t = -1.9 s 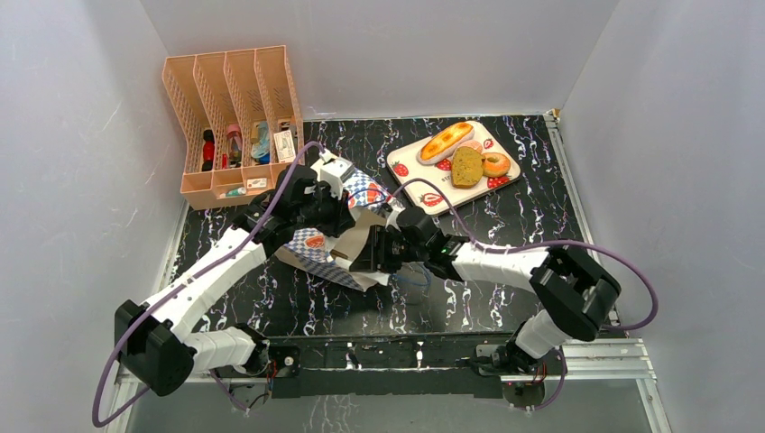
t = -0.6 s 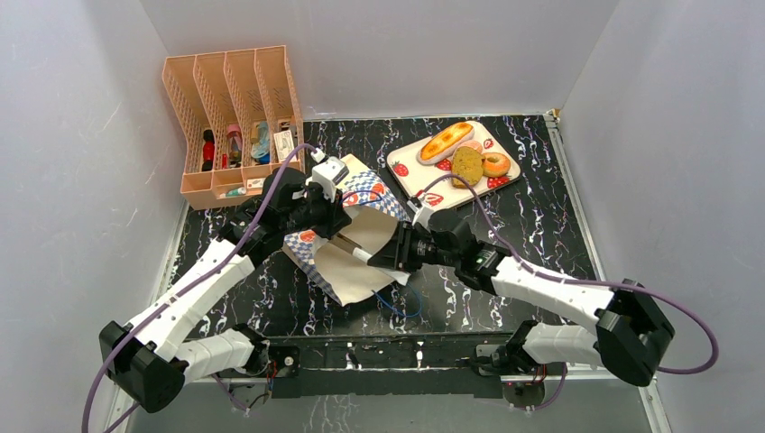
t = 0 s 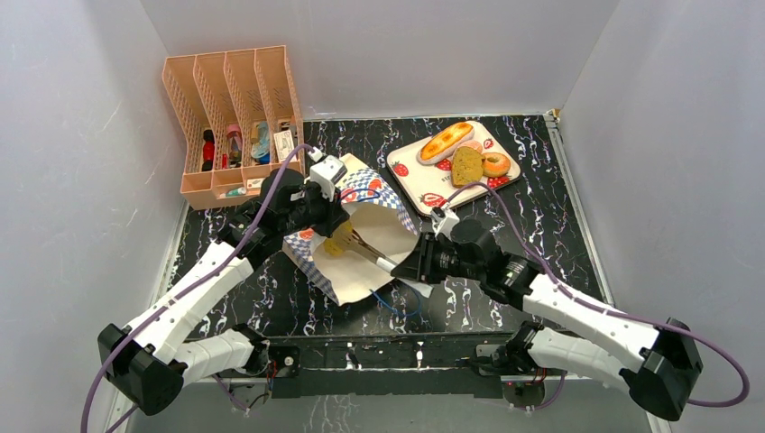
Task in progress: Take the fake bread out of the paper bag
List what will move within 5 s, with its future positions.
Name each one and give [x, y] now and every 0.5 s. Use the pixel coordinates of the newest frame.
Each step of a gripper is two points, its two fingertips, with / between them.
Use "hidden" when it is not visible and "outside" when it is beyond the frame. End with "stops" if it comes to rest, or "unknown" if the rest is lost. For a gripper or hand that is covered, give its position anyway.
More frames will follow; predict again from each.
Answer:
checkered paper bag: [348, 232] [336, 221] [327, 219] [323, 222] [326, 227] [327, 233] [327, 243] [329, 243] [329, 242] [331, 235] [333, 228]
brown bread slice: [338, 238] [371, 230] [399, 202] [411, 179] [407, 166] [401, 155] [404, 154] [407, 157] stops
metal tongs: [387, 263] [416, 266] [437, 249] [437, 226] [424, 204] [416, 186] [417, 184] [419, 184] [422, 185] [427, 200] [432, 217]
robot's left gripper: [349, 215]/[349, 215] [336, 203]/[336, 203] [328, 207]/[328, 207] [326, 214]/[326, 214] [329, 221]/[329, 221] [328, 225]/[328, 225] [320, 226]/[320, 226] [323, 226]/[323, 226] [324, 224]/[324, 224] [325, 223]/[325, 223] [334, 220]/[334, 220]
robot's right gripper: [393, 272]/[396, 273] [424, 278]/[428, 278] [444, 261]/[448, 263] [441, 235]/[445, 237] [430, 202]/[434, 204] [417, 189]/[420, 191] [419, 187]/[422, 190] [420, 189]/[426, 193] [424, 189]/[430, 194] [430, 188]/[436, 193] [442, 198]/[448, 203]

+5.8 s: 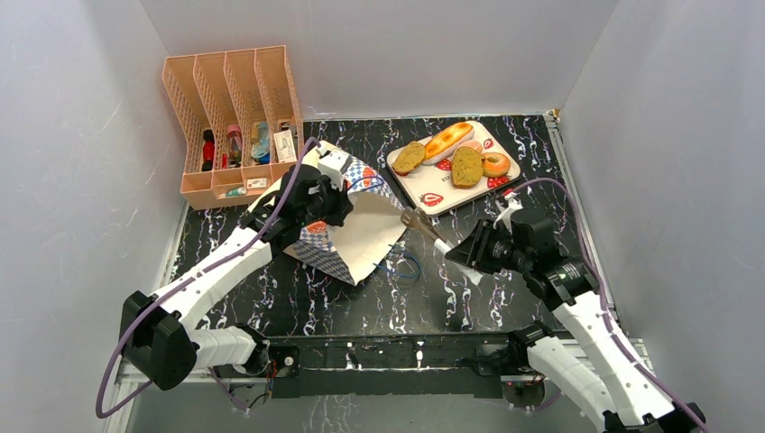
checkered paper bag: [337, 215] [350, 215] [357, 218] [356, 220] [355, 219] [353, 216] [351, 215] [346, 212] [343, 213] [344, 223] [340, 217]
metal tongs: [441, 245] [411, 253] [385, 252] [375, 245] [368, 242] [362, 238] [359, 237] [356, 234] [357, 230] [369, 234] [394, 239]
robot's left gripper: [353, 206]/[353, 206] [361, 200]/[361, 200] [367, 204]/[367, 204] [368, 209]/[368, 209] [369, 210]/[369, 210] [367, 210]/[367, 210] [361, 206]/[361, 206] [362, 207]/[362, 207] [357, 207]/[357, 207] [352, 203]/[352, 203] [339, 200]/[339, 200]
robot's right gripper: [447, 255]/[453, 257] [409, 270]/[415, 270] [388, 258]/[393, 260] [377, 252]/[384, 255] [371, 249]/[378, 252] [364, 247]/[369, 251] [364, 245]/[369, 248] [351, 241]/[359, 246] [357, 243]/[359, 245] [379, 241]/[382, 243] [421, 262]/[424, 263]

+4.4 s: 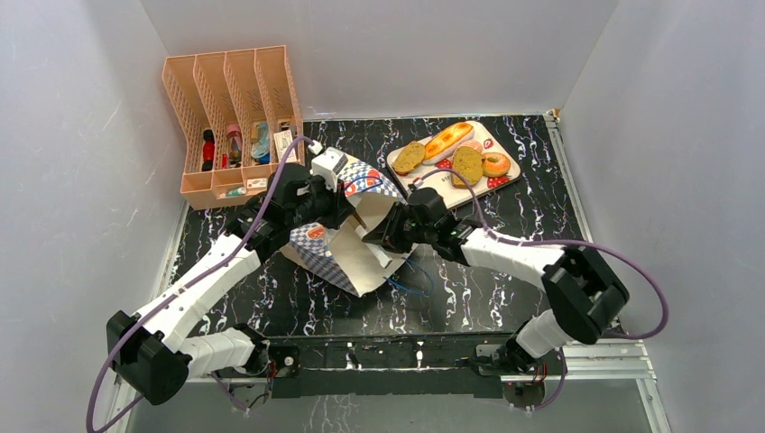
checkered paper bag: [344, 225] [343, 218] [329, 215] [326, 220] [341, 222] [358, 217] [366, 215] [372, 212] [377, 209] [384, 208] [383, 213]
orange bagel: hidden [355, 203] [392, 207] [418, 184] [429, 175] [427, 174] [432, 171] hidden hidden hidden hidden
metal tongs: [365, 233] [385, 237] [425, 248] [436, 223] [437, 205] [434, 197] [440, 195] [443, 194] [447, 194] [453, 193] [455, 193]
robot's left gripper: [355, 208]/[355, 208] [349, 199]/[349, 199] [335, 200]/[335, 200] [326, 202]/[326, 202] [322, 192]/[322, 192] [328, 192]/[328, 192] [330, 186]/[330, 186] [336, 191]/[336, 191] [340, 183]/[340, 183] [348, 183]/[348, 183] [346, 189]/[346, 189]
robot's right gripper: [366, 241]/[368, 242] [390, 248]/[393, 249] [433, 257]/[437, 258] [440, 228]/[445, 230] [434, 209]/[439, 212] [432, 203]/[436, 205] [435, 202]/[441, 205] [436, 202]/[445, 207] [440, 195]/[449, 200] [443, 196]/[452, 201] [444, 203]/[454, 209]

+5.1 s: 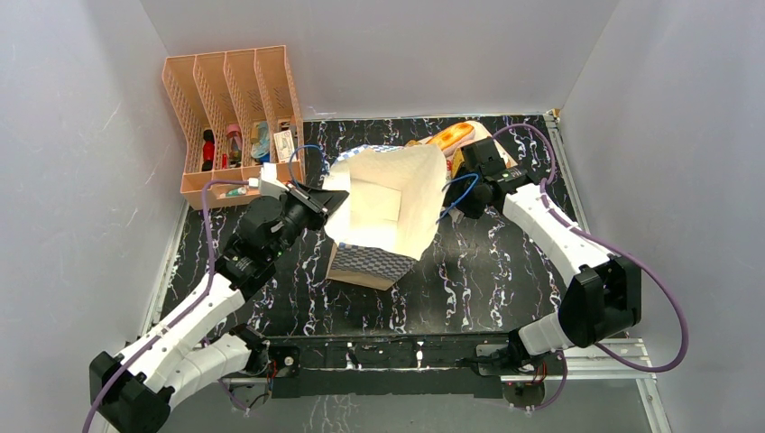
checkered paper bag: [382, 214] [389, 214] [393, 209] [394, 198] [396, 190] [399, 183] [398, 185] [389, 190] [376, 195] [371, 206] [362, 212]
metal tongs: [455, 193] [455, 193] [457, 195] [459, 200] [463, 199] [467, 199] [479, 203] hidden hidden [482, 268] [481, 268]
robot's left gripper: [346, 191]/[346, 191] [358, 190]/[358, 190] [362, 182]/[362, 182] [365, 174]/[365, 174] [371, 172]/[371, 172] [366, 165]/[366, 165] [364, 164]/[364, 164] [351, 169]/[351, 169] [335, 183]/[335, 183] [333, 197]/[334, 187] [317, 208]/[324, 183]
robot's right gripper: [444, 203]/[454, 209] [443, 203]/[453, 208] [440, 210]/[450, 216] [442, 214]/[452, 220] [445, 208]/[455, 214] [452, 206]/[461, 212] [472, 204]/[480, 209] [484, 236]/[493, 241] [486, 247]/[494, 252] [476, 254]/[492, 263] [471, 250]/[489, 260]

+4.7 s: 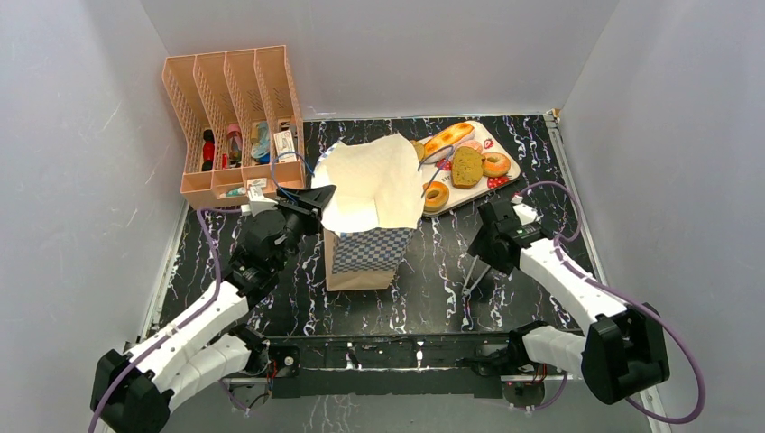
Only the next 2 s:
checkered paper bag: [369, 209] [358, 214] [348, 217] stops
robot's left gripper: [332, 198]/[333, 187] [317, 208]/[324, 184] [302, 222]/[317, 196] [291, 228]/[309, 201] [278, 226]/[300, 199]
robot's right gripper: [475, 254]/[492, 263] [471, 250]/[489, 260] [470, 237]/[489, 248] [469, 220]/[487, 230] [471, 221]/[489, 230]

